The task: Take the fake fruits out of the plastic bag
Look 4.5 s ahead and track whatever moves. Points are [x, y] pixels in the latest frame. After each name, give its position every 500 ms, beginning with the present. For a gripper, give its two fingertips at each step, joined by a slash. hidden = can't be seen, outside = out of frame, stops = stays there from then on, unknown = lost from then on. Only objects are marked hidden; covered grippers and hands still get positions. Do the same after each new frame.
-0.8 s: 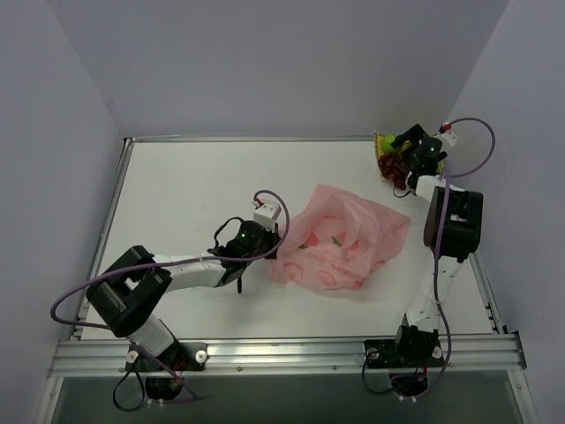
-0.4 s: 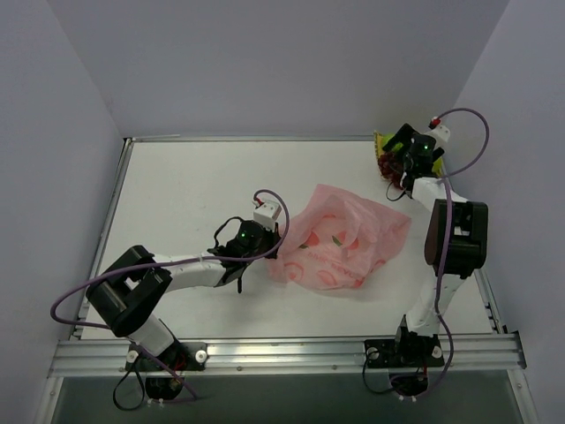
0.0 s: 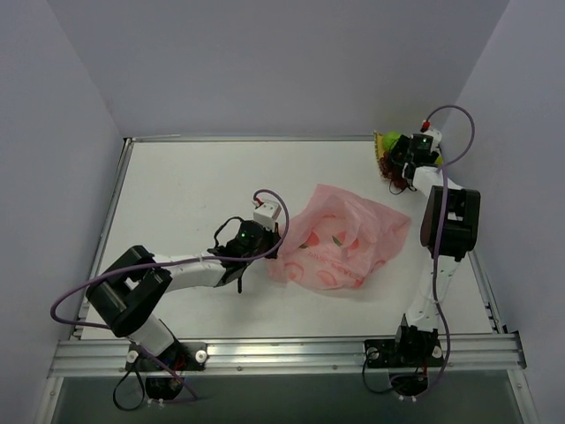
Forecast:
dark red grape bunch: [394, 170] [394, 170] [408, 132] [403, 147] [395, 154] stops
robot's left gripper: [285, 238]/[285, 238] [286, 238]/[286, 238] [286, 238]/[286, 238] [286, 237]/[286, 237] [287, 238]/[287, 238] [288, 238]/[288, 238] [288, 238]/[288, 238] [304, 239]/[317, 244] [266, 232]/[293, 242] [194, 240]/[219, 250]
robot's right gripper: [392, 160]/[409, 169] [397, 163]/[398, 163] [415, 121]/[415, 121] [410, 138]/[410, 139] [406, 129]/[418, 144] [408, 127]/[423, 145] [396, 149]/[401, 154] [407, 174]/[417, 182] [410, 212]/[436, 222] [419, 235]/[447, 238]

